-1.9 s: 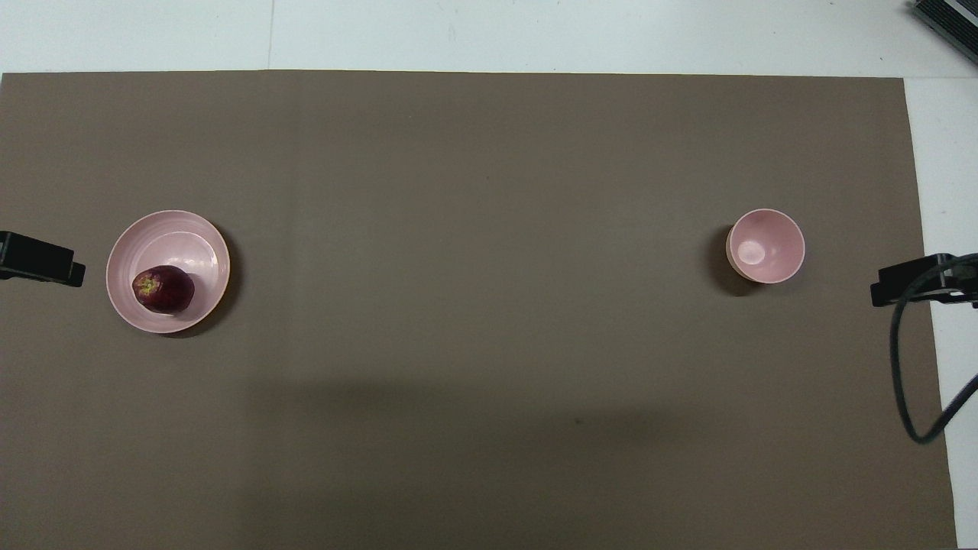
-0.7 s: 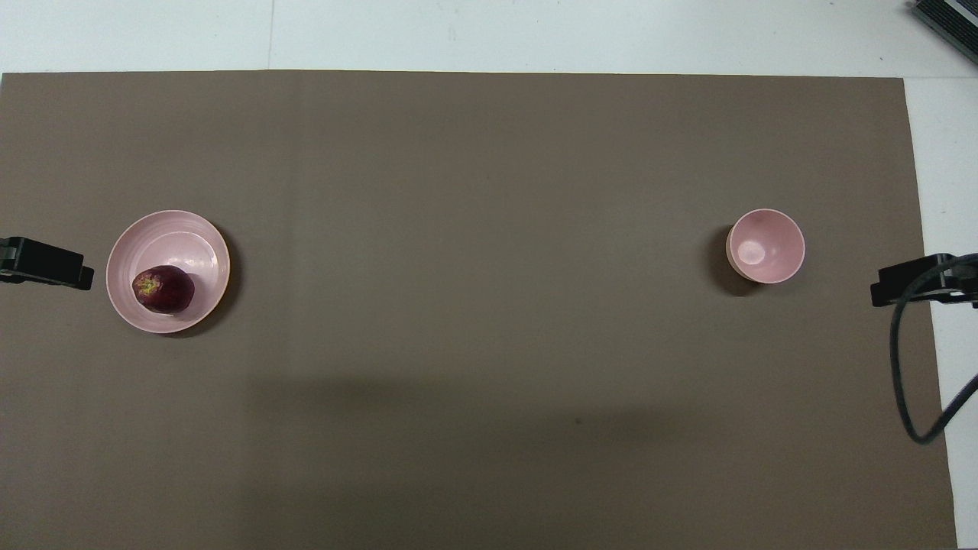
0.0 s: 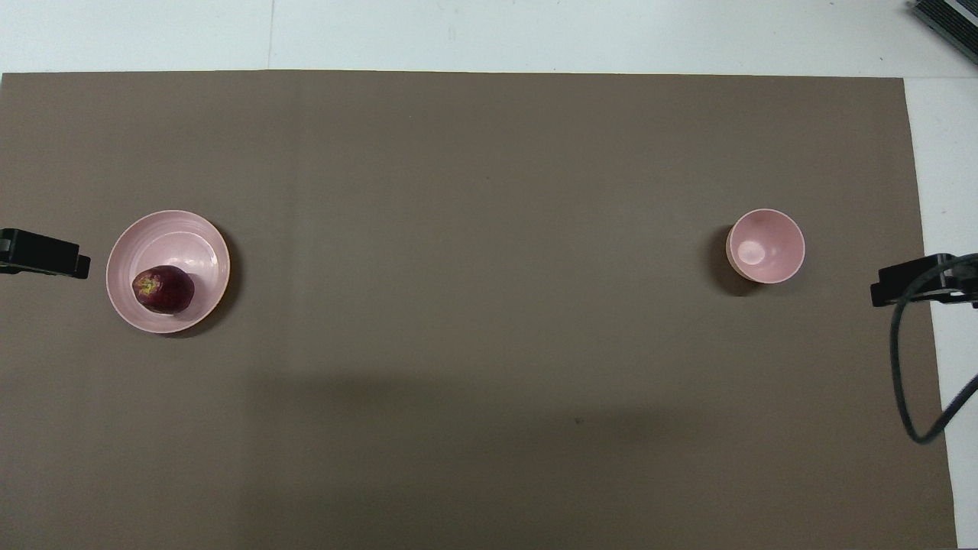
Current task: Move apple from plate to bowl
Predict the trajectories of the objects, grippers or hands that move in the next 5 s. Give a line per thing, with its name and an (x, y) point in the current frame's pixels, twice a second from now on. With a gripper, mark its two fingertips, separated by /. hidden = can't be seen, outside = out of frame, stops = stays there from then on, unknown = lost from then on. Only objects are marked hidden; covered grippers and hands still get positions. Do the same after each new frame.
dark red apple: (164, 289) (164, 289) (164, 289) (164, 289) (164, 289) (164, 289) (168, 290) (163, 283) (150, 266) (130, 247) (91, 236)
robot's left gripper: (79, 267)/outside (99, 265)/(15, 261) (115, 261)/(41, 255) (143, 269)/(76, 266) (158, 277)/(100, 279) (173, 273)/(120, 282) (198, 277)/(147, 285) (190, 277)/(150, 283) (172, 257)/(131, 264) (158, 230)/(115, 237) (117, 228)/(64, 226)

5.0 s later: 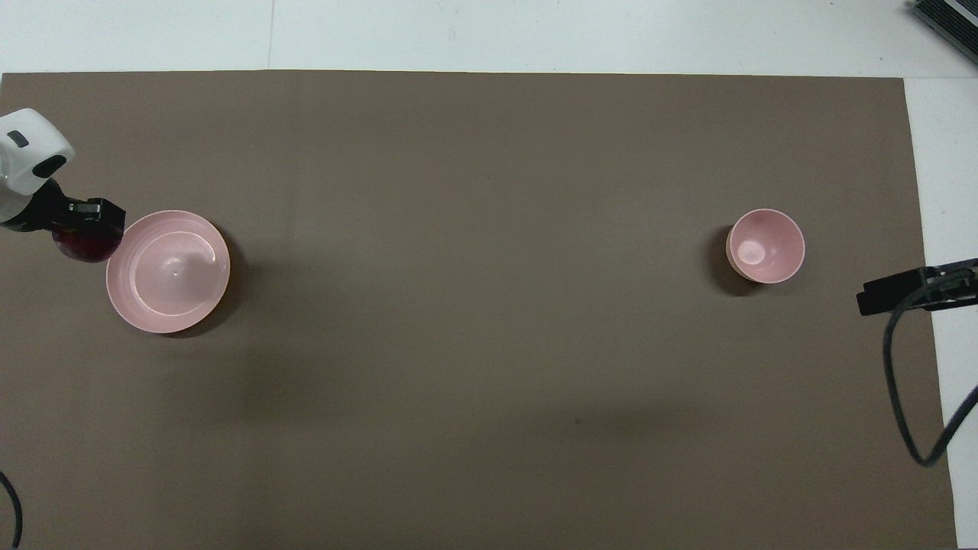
dark red apple: (87, 235) (133, 254) (178, 272) (275, 267) (356, 255) (454, 222) (549, 243) (592, 294) (660, 335) stops
robot's left gripper: (116, 228)/(63, 226) (114, 236)/(52, 238) (210, 248)/(161, 281) (284, 232)/(250, 287) (377, 226)/(348, 294) (466, 187)/(460, 262) (560, 204)/(568, 279) (593, 259)/(603, 336) (660, 296)/(680, 376) (657, 287)/(684, 364) (657, 287)/(684, 363)
robot's right gripper: (964, 293)/(873, 303) (897, 296)/(826, 300) (846, 295)/(795, 287) (789, 298)/(763, 264) (707, 290)/(690, 251) (682, 312)/(680, 267) (661, 315)/(652, 272) (660, 313)/(654, 268) (659, 313)/(653, 268) (662, 330)/(655, 287) (671, 334)/(667, 291)

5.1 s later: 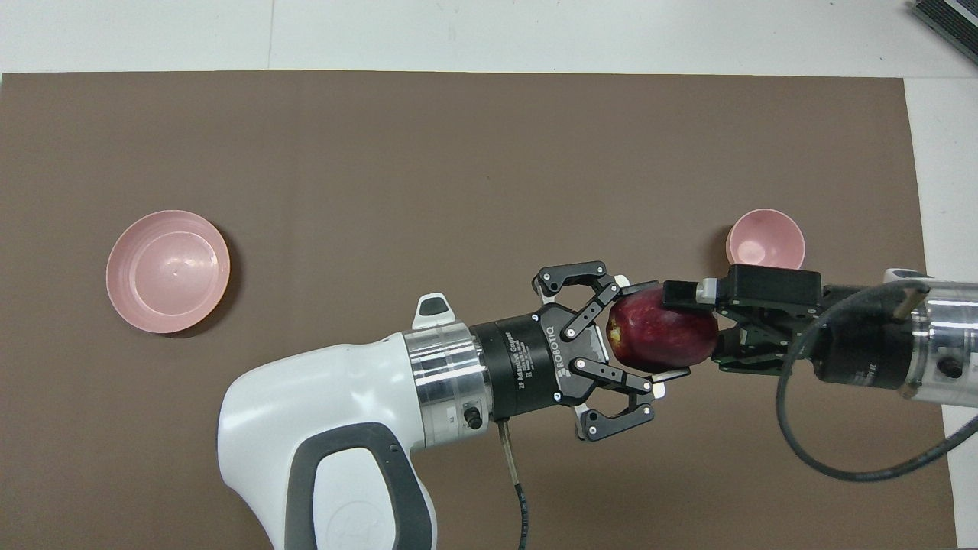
dark red apple: (662, 328) (662, 328) (662, 328) (677, 331) (738, 319) (769, 290) (780, 249) (778, 235) (770, 236) stops
robot's left gripper: (657, 287)/(685, 364) (656, 287)/(684, 364) (655, 288)/(683, 364) (654, 284)/(683, 371) (592, 228)/(629, 320) (506, 174)/(539, 258) (428, 148)/(452, 228) (364, 162)/(361, 237) (290, 173)/(267, 236) (226, 194)/(181, 236) (175, 200)/(108, 222)
robot's right gripper: (670, 337)/(666, 294) (667, 349)/(662, 308) (664, 347)/(660, 308) (683, 349)/(670, 310) (760, 333)/(727, 302) (826, 291)/(771, 283) (826, 237)/(770, 247) (813, 228)/(760, 239) (806, 228)/(755, 239) (797, 233)/(748, 243) (796, 237)/(746, 246)

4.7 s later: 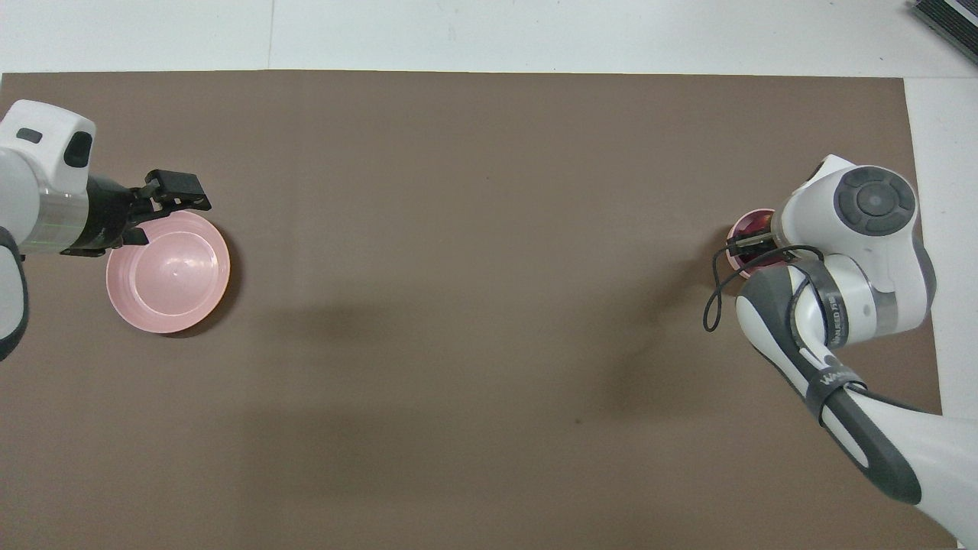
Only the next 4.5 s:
robot's left gripper: (204, 201)/(147, 234) (128, 197)/(49, 212) (62, 222)/outside (50, 241)/outside (48, 253)/outside (59, 245)/outside (81, 247)/outside (65, 246)/outside stops
robot's right gripper: (796, 235)/(747, 245) (801, 236)/(743, 247) (809, 232)/(749, 241) (838, 242)/(770, 243) (818, 269)/(746, 268) (785, 280)/(710, 271) (912, 290)/(822, 283) (936, 303)/(848, 304) (950, 291)/(862, 296) (954, 292)/(866, 296)

